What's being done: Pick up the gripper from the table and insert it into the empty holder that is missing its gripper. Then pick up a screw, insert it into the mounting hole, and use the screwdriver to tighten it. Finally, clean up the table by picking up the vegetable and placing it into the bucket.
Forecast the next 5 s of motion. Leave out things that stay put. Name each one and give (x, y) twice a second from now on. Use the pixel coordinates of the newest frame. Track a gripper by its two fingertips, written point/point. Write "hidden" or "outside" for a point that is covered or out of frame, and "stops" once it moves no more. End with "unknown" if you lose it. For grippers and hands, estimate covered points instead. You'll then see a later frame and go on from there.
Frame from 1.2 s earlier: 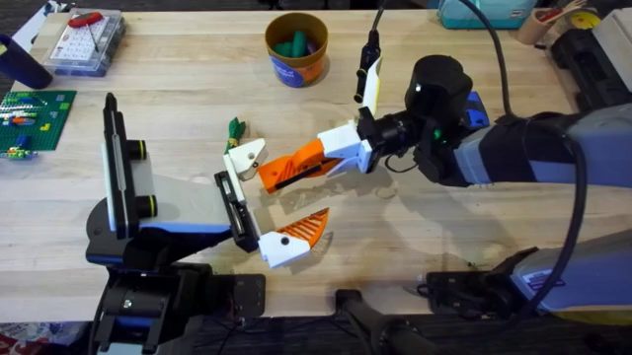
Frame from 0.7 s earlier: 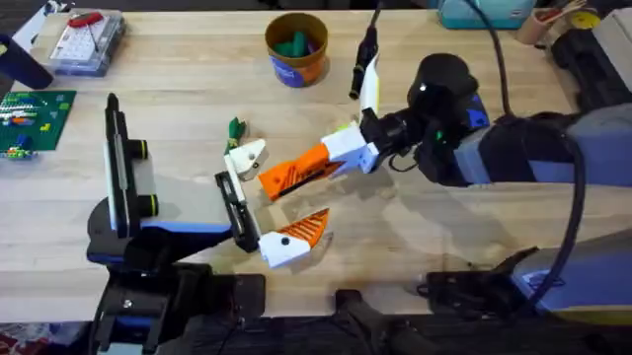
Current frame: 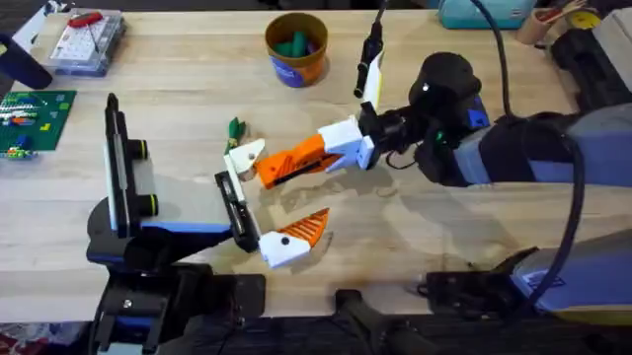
orange gripper finger with black pad: (285, 167) (284, 164) (282, 162) (277, 160) (274, 160) (271, 160) (268, 158) (266, 156) (266, 156) (268, 158) (271, 160)
robot's right gripper: (299, 161)/(299, 161) (298, 159)/(298, 159) (295, 156)/(295, 156) (289, 154)/(289, 154) (288, 155)/(288, 155) (280, 156)/(280, 156) (274, 152)/(274, 152) (271, 149)/(271, 149) (271, 149)/(271, 149) (271, 149)/(271, 149) (261, 130)/(275, 157)

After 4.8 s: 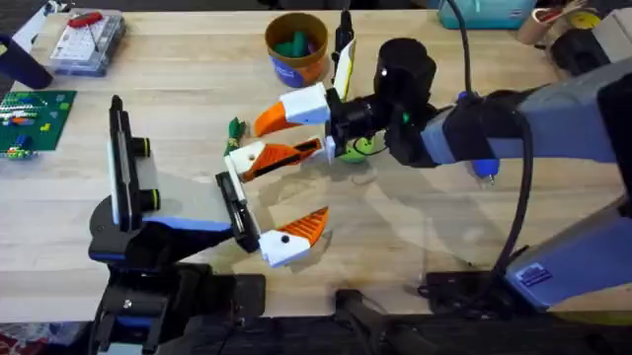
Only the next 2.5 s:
robot's right gripper: (262, 131)/(275, 157) (264, 126)/(277, 153) (293, 80)/(299, 112) outside/(313, 2) outside (419, 56)/(475, 45)

